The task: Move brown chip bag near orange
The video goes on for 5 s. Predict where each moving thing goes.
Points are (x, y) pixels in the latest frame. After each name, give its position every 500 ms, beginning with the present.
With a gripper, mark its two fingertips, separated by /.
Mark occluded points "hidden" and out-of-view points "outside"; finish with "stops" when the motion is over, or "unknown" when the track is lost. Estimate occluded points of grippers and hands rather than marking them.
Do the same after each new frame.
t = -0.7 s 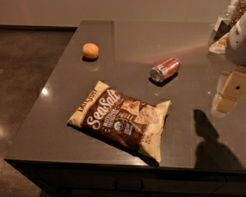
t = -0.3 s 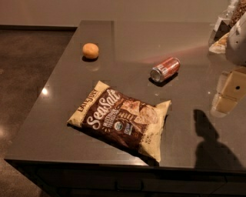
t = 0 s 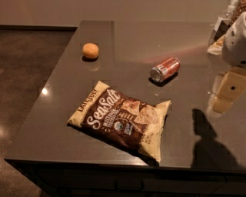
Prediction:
brown chip bag: (121, 119) (121, 119) (121, 118) (119, 117) (118, 117) (111, 111) (107, 104) (102, 96) (97, 88) (95, 83) (94, 79)
robot gripper: (212, 116)/(210, 105) (183, 125)/(182, 111) (167, 133)/(167, 118) (157, 140)/(158, 124) (148, 147)/(150, 130) (140, 137)/(142, 128) (134, 123)/(136, 116) (126, 110)/(128, 104) (118, 102)/(121, 97) (113, 97)/(116, 92) (111, 92)/(114, 87)

